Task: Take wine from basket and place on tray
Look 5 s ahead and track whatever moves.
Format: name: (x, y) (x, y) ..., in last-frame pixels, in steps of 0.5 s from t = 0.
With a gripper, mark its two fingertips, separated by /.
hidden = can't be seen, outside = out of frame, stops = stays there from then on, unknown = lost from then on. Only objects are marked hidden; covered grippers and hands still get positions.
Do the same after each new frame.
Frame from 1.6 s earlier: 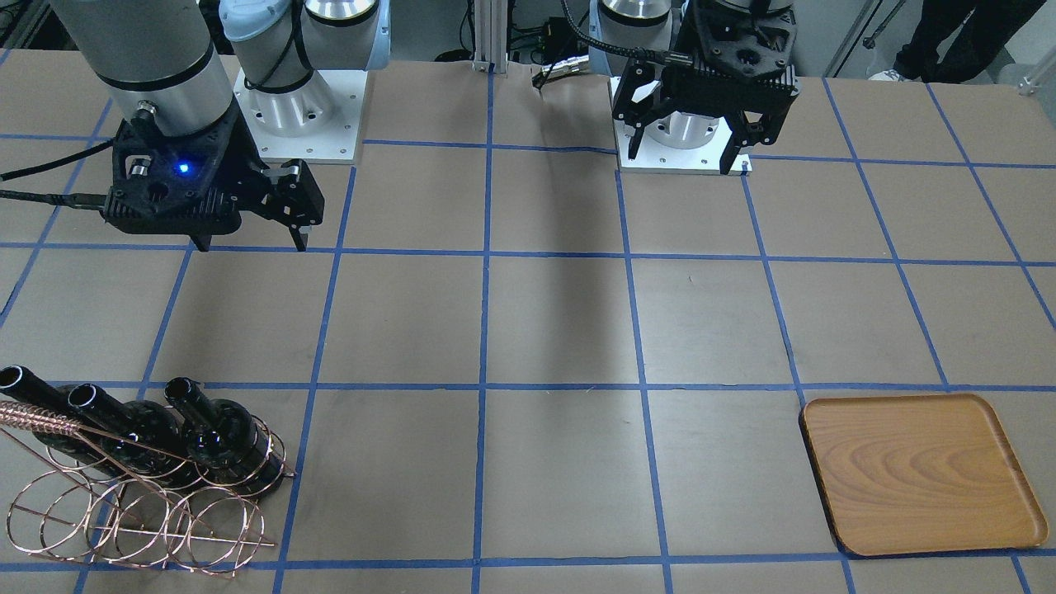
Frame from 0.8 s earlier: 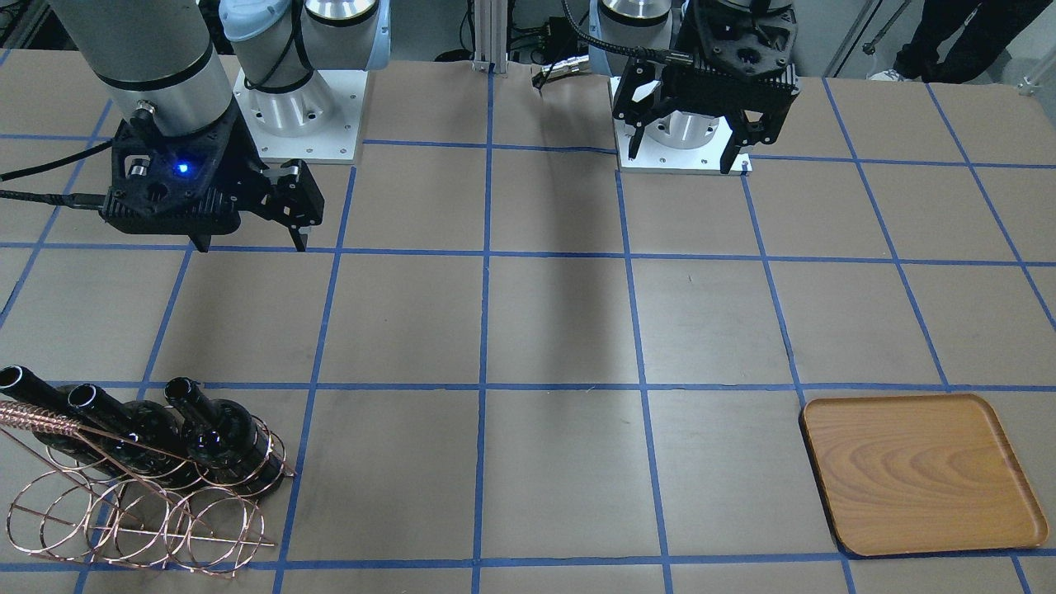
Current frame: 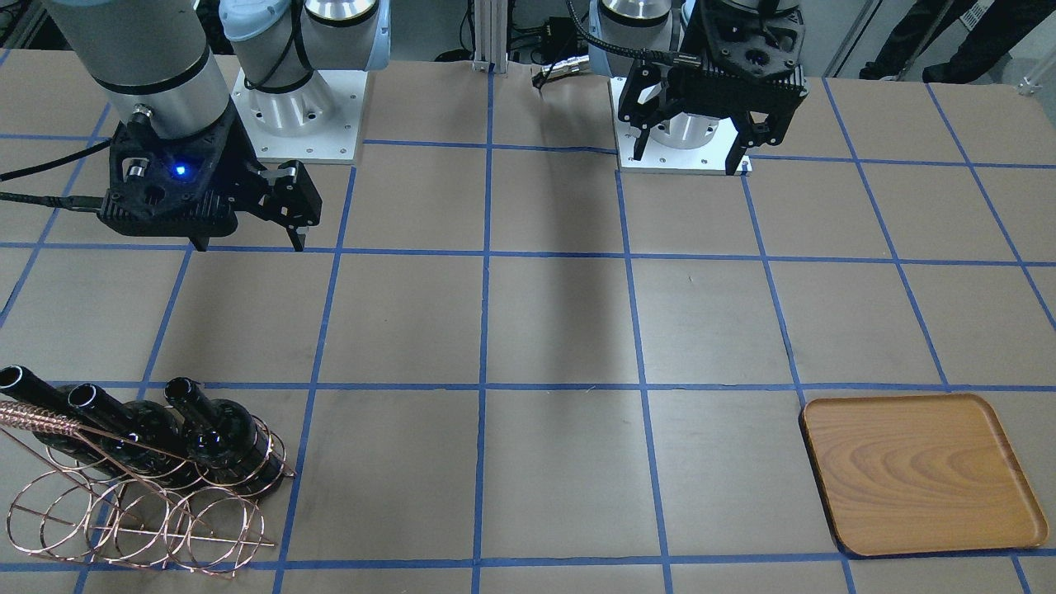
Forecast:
robot's right gripper: (301, 257)/(210, 259) (298, 259)/(208, 260) (237, 274)/(141, 275) (138, 302)/(34, 311) (117, 368)/(35, 378) (126, 406)/(27, 419) (136, 422)/(52, 434) (135, 431)/(64, 441) (131, 437)/(68, 446) (123, 445)/(69, 452) (115, 448)/(83, 452)

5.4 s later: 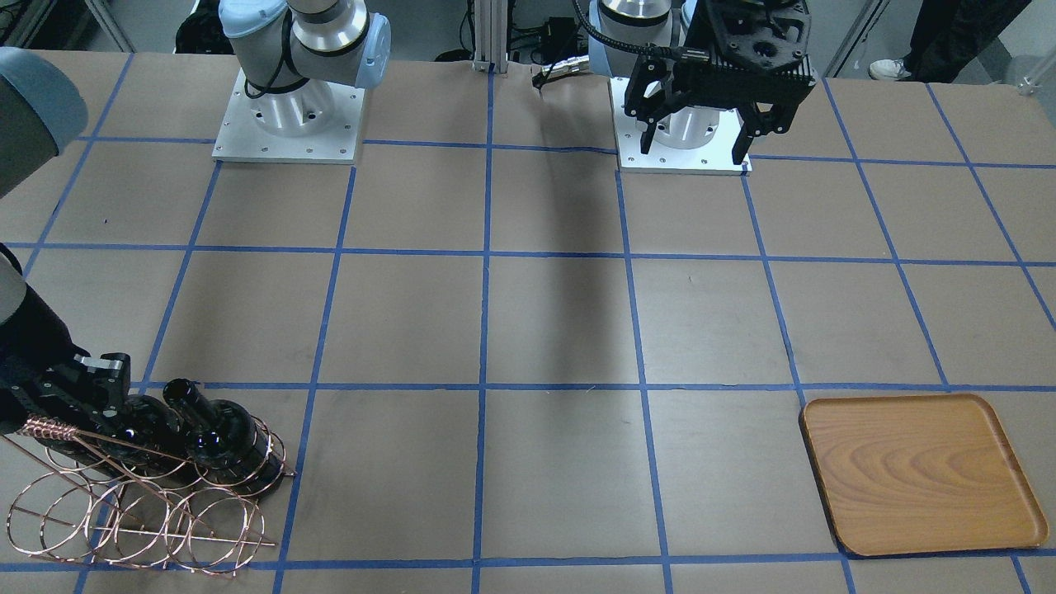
dark wine bottle: (139, 429) (136, 425) (139, 429) (142, 433) (143, 432) (144, 430) (145, 429) (145, 429) (145, 429) (144, 427) (135, 407)
robot's right gripper: (111, 445)/(79, 449) (100, 433)/(68, 437) (82, 390)/(47, 394) (70, 361)/(69, 361) (90, 395)/(73, 397) (121, 429)/(29, 442) (146, 421)/(66, 432) (154, 406)/(82, 415) (144, 408)/(95, 414) (136, 410)/(104, 414) (114, 393)/(81, 397)

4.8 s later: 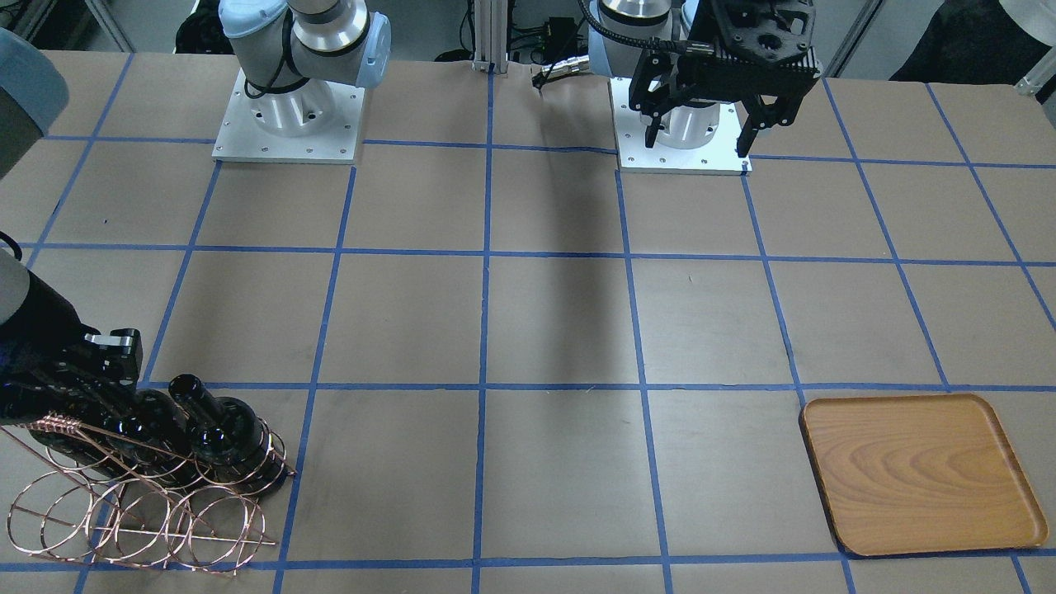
dark wine bottle: (142, 426) (124, 378) (138, 329) (191, 288) (336, 290) (461, 291) (507, 289) (532, 289) stops
robot's left gripper: (737, 154)/(653, 148) (737, 153)/(653, 146) (736, 154)/(653, 147) (736, 154)/(653, 147) (744, 152)/(660, 145) (794, 139)/(710, 137) (825, 127)/(742, 128) (829, 123)/(748, 125) (829, 123)/(747, 125) (821, 126)/(740, 128) (800, 133)/(722, 136)
robot's right gripper: (127, 407)/(95, 411) (98, 341)/(62, 344) (105, 240)/(69, 243) (174, 221)/(140, 223) (344, 239)/(314, 240) (480, 238)/(453, 237) (538, 242)/(514, 240) (548, 240)/(524, 238) (556, 237)/(488, 232) (443, 258)/(359, 257) (317, 286)/(225, 285)

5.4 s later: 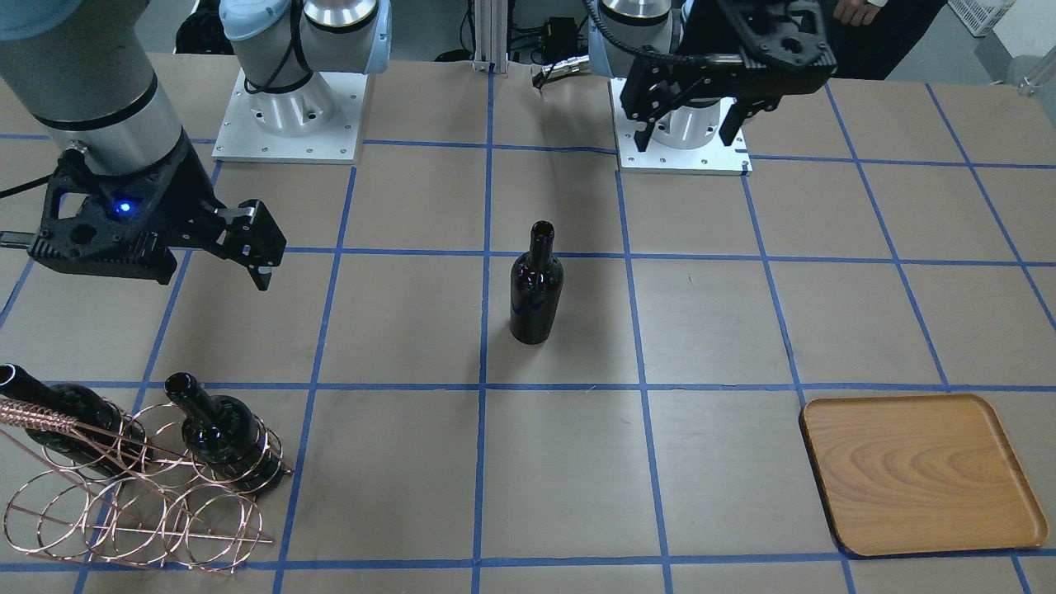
dark wine bottle: (535, 290) (535, 290) (535, 290) (535, 290) (535, 290) (534, 290) (540, 294) (580, 308) (694, 336) (826, 366) (958, 396)
robot's left gripper: (721, 145)/(645, 151) (632, 185)/(556, 191) (601, 219)/(527, 222) (587, 245)/(518, 248) (573, 252)/(513, 253) (563, 255)/(521, 255) (555, 256)/(531, 256) (596, 260)/(569, 258) (755, 286)/(727, 284) (947, 317)/(919, 316) (1049, 343)/(1023, 344)
robot's right gripper: (266, 296)/(174, 292) (257, 290)/(164, 285) (274, 282)/(184, 280) stops

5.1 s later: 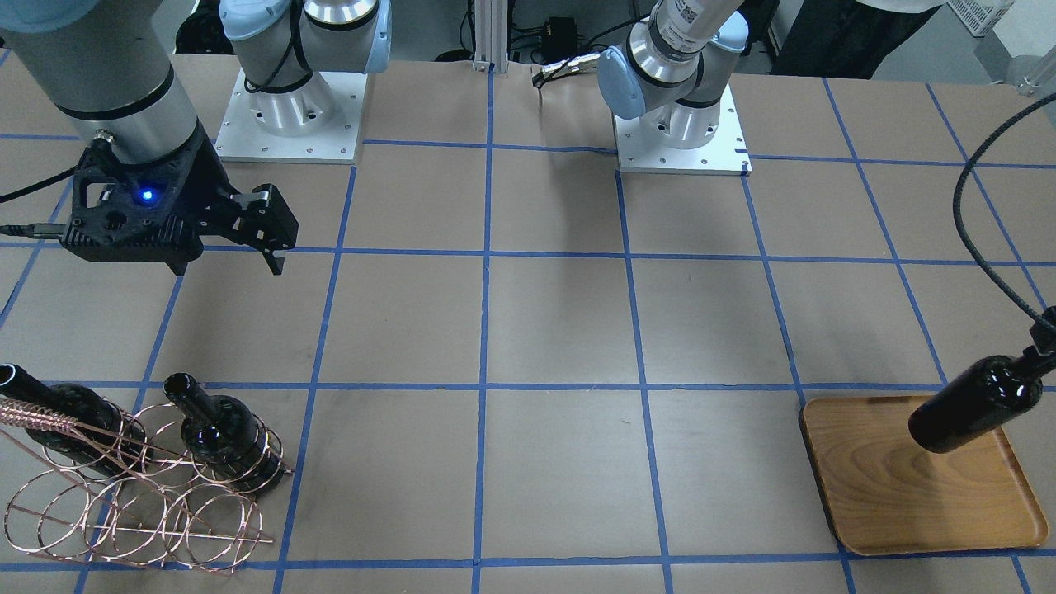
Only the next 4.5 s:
dark wine bottle: (982, 401) (989, 417) (993, 429) (990, 430) (988, 432) (988, 437) stops
robot's left gripper: outside/(1034, 351) outside outside/(1052, 389) outside/(1047, 392) outside/(1041, 392) outside/(1053, 376) outside/(1022, 325) (946, 274)/(858, 271) (842, 240)/(756, 237) (834, 231)/(749, 229)

